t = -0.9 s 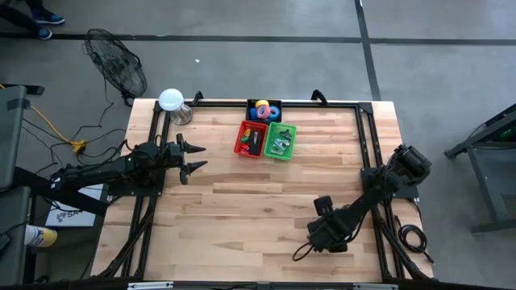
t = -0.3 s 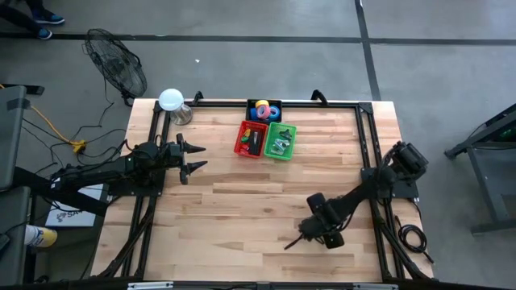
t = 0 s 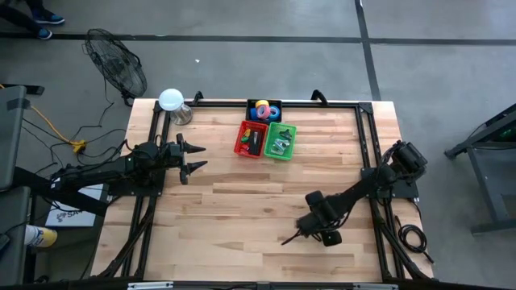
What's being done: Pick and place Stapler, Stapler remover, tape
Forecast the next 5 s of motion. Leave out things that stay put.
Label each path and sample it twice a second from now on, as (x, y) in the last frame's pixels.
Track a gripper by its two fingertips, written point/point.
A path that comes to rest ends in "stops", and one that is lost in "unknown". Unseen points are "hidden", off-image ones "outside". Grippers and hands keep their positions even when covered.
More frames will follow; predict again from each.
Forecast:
robot's right gripper: (320, 226)/(316, 217) (320, 224)/(318, 219) (295, 214)/(294, 210) (264, 175)/(265, 171) (253, 156)/(254, 153) (245, 147)/(246, 144) (246, 146)/(249, 137) (255, 151)/(259, 141) (291, 158)/(295, 149) (307, 173)/(308, 163) (315, 180)/(314, 170)

